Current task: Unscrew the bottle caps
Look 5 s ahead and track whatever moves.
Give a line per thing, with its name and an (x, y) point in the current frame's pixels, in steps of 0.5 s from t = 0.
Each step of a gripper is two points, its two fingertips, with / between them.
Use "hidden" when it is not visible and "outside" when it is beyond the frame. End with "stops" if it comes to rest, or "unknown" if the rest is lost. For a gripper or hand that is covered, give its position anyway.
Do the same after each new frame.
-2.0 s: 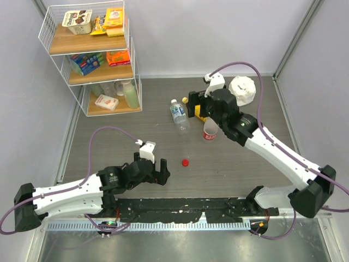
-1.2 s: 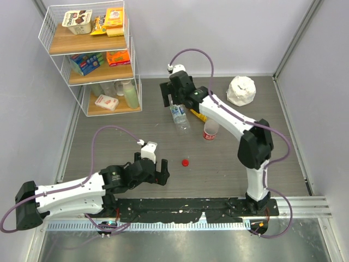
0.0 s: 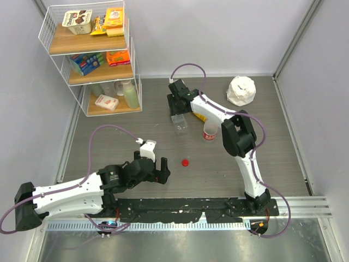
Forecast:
clear water bottle with blue-green label and white cap: (178, 117) (181, 104) (187, 114) (189, 112) (190, 113) (181, 121) (172, 129) (162, 143) (161, 146) (163, 145) (166, 142)
robot's left gripper: (152, 167)/(170, 172) (160, 154)/(178, 158) (174, 132)/(193, 135) (180, 128)/(197, 129) (185, 127)/(199, 128) (189, 128)/(200, 129) (172, 141)/(184, 142) (158, 162)/(168, 164) (159, 162)/(169, 164) (157, 160)/(171, 163) (158, 158)/(172, 162)
robot's right gripper: (173, 114)/(181, 112) (177, 100)/(186, 100) (184, 109)/(193, 110) (186, 110)/(195, 111) (189, 108)/(198, 109) (189, 109)/(197, 110) (181, 111)/(195, 112) (160, 125)/(174, 125) (159, 126)/(168, 126) (164, 123)/(169, 123) (167, 119)/(173, 119)

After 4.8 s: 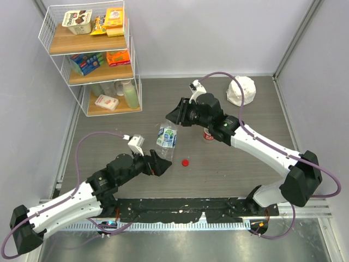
clear water bottle with blue-green label and white cap: (166, 141) (167, 143) (167, 145) (166, 148) (162, 151) (162, 146) stops
robot's left gripper: (157, 159)/(171, 162) (160, 152)/(175, 157) (164, 153)/(174, 156) (162, 157)/(172, 160) (155, 160)/(166, 164) (153, 155)/(165, 159) stops
robot's right gripper: (167, 117)/(172, 117) (168, 120)/(173, 120) (168, 121)/(173, 121) (161, 122)/(175, 121) (155, 124)/(170, 123) (154, 124)/(170, 124) (157, 124)/(169, 124) (159, 123)/(169, 123) (159, 123)/(167, 123) (158, 124)/(166, 124) (156, 125)/(164, 125)

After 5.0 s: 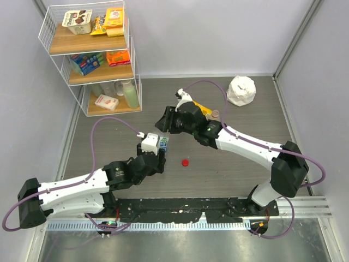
clear water bottle with blue-green label and white cap: (161, 146) (160, 145) (165, 148) (169, 151) (170, 152) (171, 153) (168, 147) stops
robot's left gripper: (152, 156)/(164, 159) (152, 156)/(164, 159) (156, 158)/(168, 162) (165, 161)/(174, 167) (168, 163)/(177, 170) (163, 162)/(173, 168) (159, 157)/(171, 161) stops
robot's right gripper: (156, 125)/(164, 125) (157, 125)/(163, 125) (162, 128)/(166, 127) (168, 129)/(170, 127) (170, 125)/(175, 122) (167, 112)/(180, 112) (164, 122)/(179, 122) (166, 122)/(172, 122) (164, 122)/(172, 122) (163, 123)/(169, 123) (165, 124)/(169, 123)

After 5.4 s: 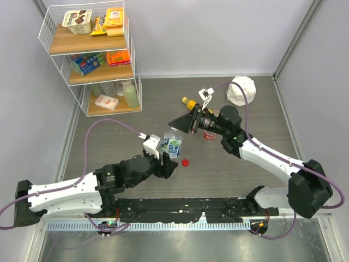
clear water bottle with blue-green label and white cap: (172, 148) (173, 151) (174, 154) (170, 149) (169, 147) (168, 146) (168, 146) (169, 147) (172, 150) (175, 153) (176, 157)
robot's left gripper: (167, 158)/(177, 164) (170, 160)/(179, 166) (168, 164)/(178, 170) (161, 160)/(173, 165) (159, 156)/(171, 160) (158, 156)/(171, 160) (158, 156)/(171, 160) (158, 156)/(171, 160) (161, 158)/(173, 162) (171, 164)/(181, 170) (174, 165)/(183, 172)
robot's right gripper: (169, 124)/(171, 122) (171, 125)/(172, 123) (171, 117)/(179, 113) (172, 112)/(187, 114) (165, 123)/(177, 124) (165, 123)/(171, 123) (165, 124)/(172, 124) (166, 125)/(172, 125) (165, 126)/(170, 125) (169, 131)/(171, 129) (169, 134)/(170, 131)

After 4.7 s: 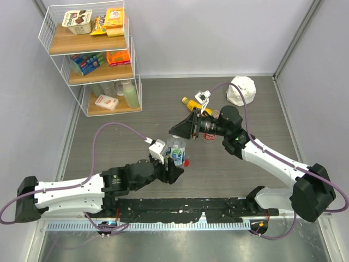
clear water bottle with blue-green label and white cap: (176, 154) (175, 158) (173, 158) (170, 156) (167, 153) (167, 153) (167, 154) (169, 157) (171, 160) (170, 160) (166, 157)
robot's left gripper: (173, 164)/(183, 170) (174, 166)/(182, 173) (170, 170)/(179, 176) (162, 166)/(173, 171) (159, 163)/(171, 168) (158, 162)/(170, 167) (158, 163)/(170, 167) (161, 165)/(173, 170) (165, 169)/(175, 175) (163, 168)/(174, 173) (159, 167)/(170, 172)
robot's right gripper: (169, 132)/(171, 129) (169, 135)/(170, 131) (168, 128)/(174, 121) (164, 126)/(178, 122) (165, 133)/(173, 131) (163, 133)/(173, 131) (165, 133)/(171, 132) (167, 138)/(171, 135) (167, 145)/(169, 141) (168, 144)/(171, 136) (166, 134)/(176, 124)

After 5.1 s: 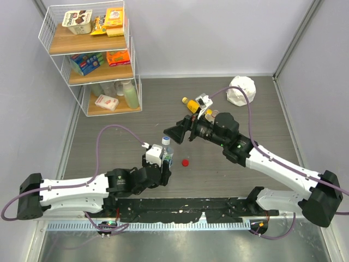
clear water bottle with blue-green label and white cap: (166, 156) (167, 156) (166, 156) (166, 156) (165, 156) (170, 160) (175, 164) (175, 164) (175, 161) (173, 157) (171, 154)
robot's left gripper: (159, 168)/(170, 172) (159, 167)/(171, 171) (157, 167)/(169, 172) (157, 167)/(169, 171) (157, 167)/(168, 171) (163, 168)/(173, 173) (172, 173)/(180, 180) (170, 172)/(179, 179) (165, 173)/(176, 179) (163, 166)/(174, 171) (161, 164)/(173, 169)
robot's right gripper: (164, 131)/(176, 124) (159, 135)/(173, 131) (162, 137)/(167, 136) (161, 137)/(169, 135) (162, 138)/(167, 136) (165, 140)/(169, 137) (173, 146)/(174, 142) (175, 140)/(179, 135) (179, 125)/(192, 119) (169, 134)/(186, 131) (171, 135)/(175, 134)

